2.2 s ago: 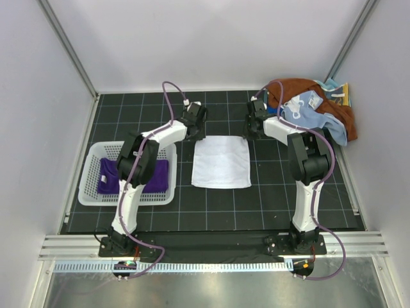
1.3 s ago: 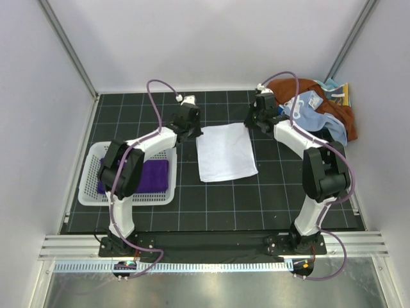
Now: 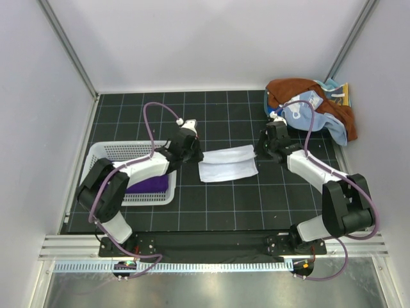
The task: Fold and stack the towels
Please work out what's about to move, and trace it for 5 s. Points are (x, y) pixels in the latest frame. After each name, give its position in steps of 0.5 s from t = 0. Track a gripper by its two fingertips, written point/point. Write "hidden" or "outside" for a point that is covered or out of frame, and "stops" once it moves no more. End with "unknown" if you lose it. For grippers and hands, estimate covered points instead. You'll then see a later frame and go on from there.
robot's left gripper: (202, 155)/(202, 155) (201, 162)/(202, 162) (201, 167)/(202, 167) (195, 165)/(200, 165) (205, 171)/(209, 171) (205, 178)/(208, 178) (205, 178)/(209, 178) (201, 170)/(210, 170) (196, 171)/(207, 169) (200, 172)/(209, 170) (209, 168)/(209, 168)
robot's right gripper: (255, 150)/(256, 150) (256, 154)/(256, 155) (256, 163)/(257, 163) (256, 156)/(262, 157) (253, 161)/(259, 162) (254, 168)/(259, 169) (256, 164)/(257, 164) (256, 166)/(262, 167) (251, 158)/(258, 159) (245, 159)/(252, 160) (244, 160)/(251, 160)

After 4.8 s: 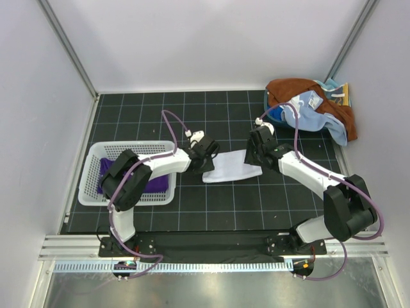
white towel: (231, 166) (231, 167) (233, 173) (234, 174) (234, 175) (234, 174) (233, 174) (220, 174) (178, 167) (168, 167) (155, 166)
robot's left gripper: (205, 170)/(211, 169) (208, 169)/(208, 169) (211, 174)/(211, 174) (202, 171)/(213, 171) (185, 154)/(198, 153) (154, 156)/(168, 153) (134, 158)/(148, 155) (131, 159)/(146, 156) (126, 157)/(140, 154) (117, 151)/(129, 148) (110, 148)/(122, 145)
robot's right gripper: (244, 160)/(251, 160) (244, 160)/(251, 160) (242, 160)/(248, 160) (233, 162)/(239, 163) (209, 173)/(217, 172) (201, 177)/(211, 176) (207, 177)/(207, 177) (200, 167)/(200, 167) (168, 156)/(168, 156) (150, 153)/(150, 153) (131, 154)/(132, 154)

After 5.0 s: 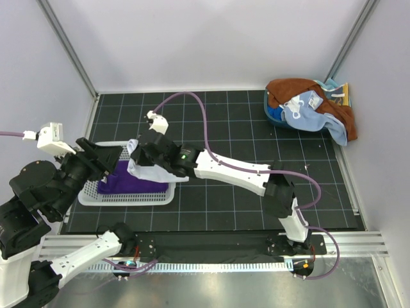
white towel: (154, 166) (148, 166) (143, 167) (142, 169) (139, 169) stops
light blue bear towel: (313, 116) (313, 116) (313, 116) (313, 116) (313, 116) (313, 116) (313, 116) (313, 116) (313, 116) (303, 112) (288, 114)
robot's left gripper: (110, 148)/(122, 145) (109, 151)/(120, 148) (110, 153)/(122, 149) (111, 153)/(123, 150) (112, 154)/(125, 150) (128, 141)/(141, 138) (180, 157)/(191, 157) (185, 158)/(197, 158) (185, 158)/(197, 158) (186, 157)/(198, 157) (184, 155)/(196, 154)
robot's right gripper: (131, 154)/(131, 154) (124, 158)/(124, 158) (118, 158)/(119, 158) (118, 162)/(119, 162) (107, 166)/(119, 163) (127, 141)/(140, 139) (258, 91)/(272, 97) (275, 102)/(289, 106) (288, 113)/(288, 113) (302, 92)/(302, 92) (283, 89)/(283, 89)

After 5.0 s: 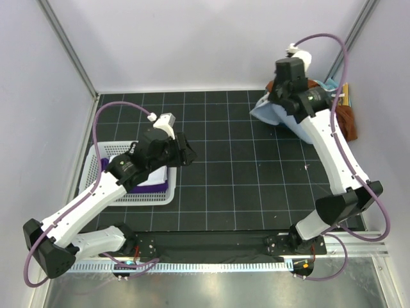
light blue bear towel: (286, 115) (215, 137) (228, 166) (229, 166) (227, 166) (225, 167) (225, 167) (225, 166) (226, 157) (228, 157) (230, 168)
robot's left gripper: (183, 154)/(195, 153) (180, 150)/(192, 148) (189, 162)/(200, 160) (199, 150)/(210, 149) (200, 152)/(211, 152) (200, 158)/(202, 158) (201, 161)/(202, 161) (199, 146)/(200, 146) (192, 131)/(193, 131) (189, 131)/(190, 131) (188, 136)/(189, 136)
robot's right gripper: (272, 92)/(273, 92) (245, 118)/(245, 118) (261, 165)/(272, 169) (243, 181)/(253, 185) (233, 183)/(243, 187) (240, 179)/(240, 179) (250, 168)/(250, 168) (251, 141)/(251, 141) (260, 123)/(260, 123) (263, 123)/(264, 123) (265, 132)/(265, 132)

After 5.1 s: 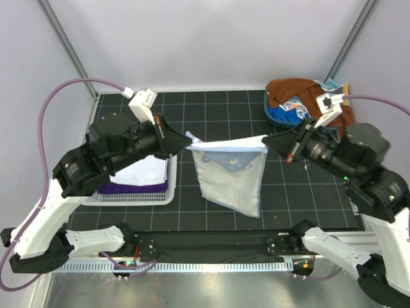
light blue bear towel: (230, 171) (219, 158) (220, 156) (222, 156) (222, 160) (222, 161) stops
robot's left gripper: (190, 138)/(191, 138) (196, 105)/(196, 105) (198, 108)/(199, 108) (196, 134)/(197, 134) (197, 148)/(198, 148) (198, 157)/(199, 157) (199, 162)/(199, 162) (198, 168)/(199, 168) (199, 168)/(200, 168) (200, 173)/(201, 173) (198, 176)/(203, 176)
robot's right gripper: (259, 134)/(259, 134) (248, 109)/(249, 109) (246, 104)/(246, 104) (246, 133)/(246, 133) (247, 147)/(247, 147) (248, 154)/(248, 154) (247, 164)/(248, 164) (246, 166)/(246, 166) (248, 164)/(248, 164) (248, 172)/(248, 172) (244, 176)/(250, 177)

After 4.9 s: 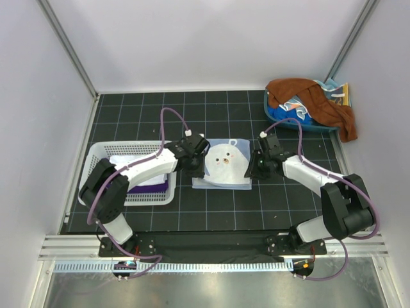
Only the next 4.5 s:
light blue bear towel: (222, 164) (222, 164) (222, 165) (225, 169) stops
robot's left gripper: (198, 176)/(203, 176) (196, 169)/(201, 168) (200, 176)/(204, 176) (205, 184)/(209, 184) (208, 180)/(213, 180) (198, 152)/(202, 151) (198, 150)/(202, 150) (201, 148)/(205, 148) (197, 136)/(204, 137) (192, 145)/(200, 145)
robot's right gripper: (244, 176)/(249, 177) (244, 169)/(250, 171) (242, 179)/(247, 180) (249, 182)/(254, 184) (250, 173)/(256, 175) (235, 148)/(240, 149) (246, 149)/(250, 150) (251, 152)/(255, 154) (250, 142)/(257, 144) (249, 148)/(257, 150)

